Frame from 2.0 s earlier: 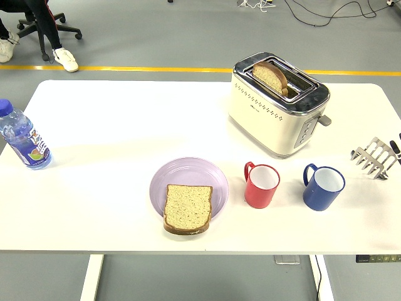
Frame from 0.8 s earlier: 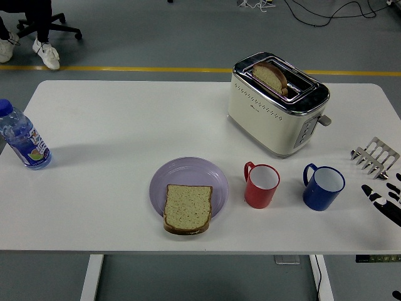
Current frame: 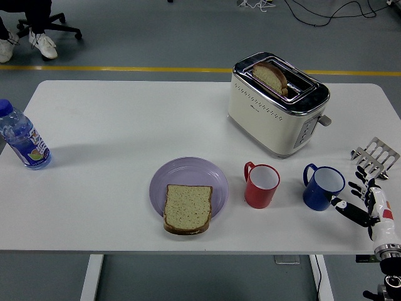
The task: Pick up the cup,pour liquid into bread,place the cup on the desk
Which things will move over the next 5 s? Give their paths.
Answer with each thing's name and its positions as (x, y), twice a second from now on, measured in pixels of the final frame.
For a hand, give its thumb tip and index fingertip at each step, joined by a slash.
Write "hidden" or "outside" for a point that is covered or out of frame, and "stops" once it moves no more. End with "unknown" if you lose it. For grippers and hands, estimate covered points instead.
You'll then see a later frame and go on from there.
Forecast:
blue mug: (324, 187) (324, 187) (324, 187) (325, 187) (325, 186) (328, 185) (329, 184) (330, 183) (334, 180) (345, 166) (331, 149)
white and black robot hand: (326, 194)/(358, 166) (314, 193)/(345, 165) (311, 190)/(341, 162) (308, 186)/(338, 159) (308, 187)/(336, 162) (311, 186)/(339, 161) (312, 183)/(339, 163) (314, 180)/(341, 165) (319, 176)/(346, 162) (328, 165)/(359, 149) (313, 152)/(338, 125)

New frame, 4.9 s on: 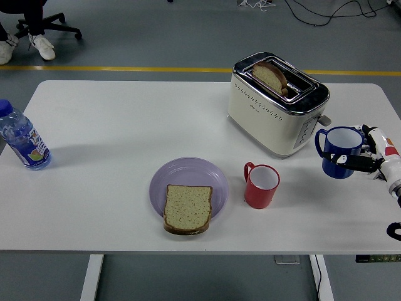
blue mug: (341, 152) (290, 137) (244, 127) (214, 119) (209, 123) (206, 127) (204, 126) (199, 128) (186, 129) (185, 132) (195, 133)
white and black robot hand: (323, 154)/(350, 129) (273, 145)/(294, 110) (229, 141)/(242, 103) (203, 137)/(204, 98) (205, 140)/(191, 108) (205, 143)/(184, 116) (202, 142)/(181, 116) (196, 145)/(177, 116) (180, 148)/(170, 109) (173, 153)/(174, 109) (181, 146)/(189, 106)

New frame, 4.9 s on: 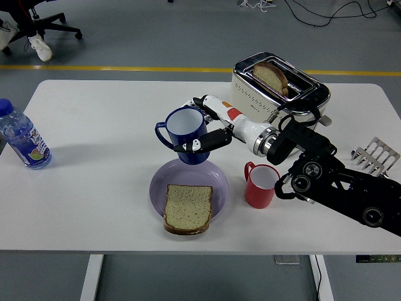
blue mug: (187, 135) (224, 126) (274, 116) (321, 115) (355, 124) (363, 145) (358, 164) (353, 178) (345, 185) (333, 185) (323, 185)
white and black robot hand: (174, 149)/(181, 108) (210, 137)/(222, 99) (258, 122)/(276, 89) (303, 118)/(330, 90) (338, 125)/(369, 101) (346, 146)/(377, 125) (340, 165)/(372, 145) (334, 180)/(365, 159) (327, 186)/(355, 165) (315, 186)/(341, 165) (305, 187)/(329, 165)
human hand on the right: outside outside outside outside outside (211, 24)/(221, 32) (311, 108)/(313, 123) (316, 159)/(316, 187) (318, 158)/(318, 178) (319, 128)/(321, 138) (318, 119)/(322, 127)

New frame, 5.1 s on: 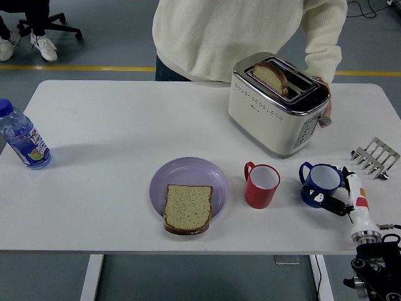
white and black robot hand: (303, 187)/(327, 166) (302, 189)/(327, 167) (302, 190)/(327, 167) (301, 194)/(328, 164) (302, 193)/(331, 159) (306, 188)/(337, 154) (312, 179)/(345, 142) (306, 144)/(349, 95) (351, 116)/(373, 90) (385, 103)/(395, 94) (397, 103)/(400, 97)
human hand on the right: (318, 119)/(322, 127) (318, 119)/(322, 127) outside (132, 4)/(133, 10) (63, 8)/(64, 21) outside outside outside outside outside outside
human hand on the left: outside outside outside outside (136, 25)/(135, 35) (82, 19)/(80, 33) outside outside outside outside outside

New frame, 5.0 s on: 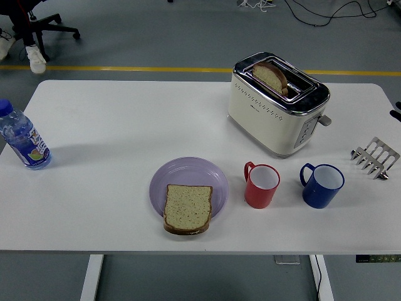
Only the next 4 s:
white and black robot hand: (397, 103)/(400, 97) outside outside outside outside (400, 154)/(397, 117) (400, 156)/(390, 120) (395, 152)/(381, 116) (395, 158)/(382, 124)

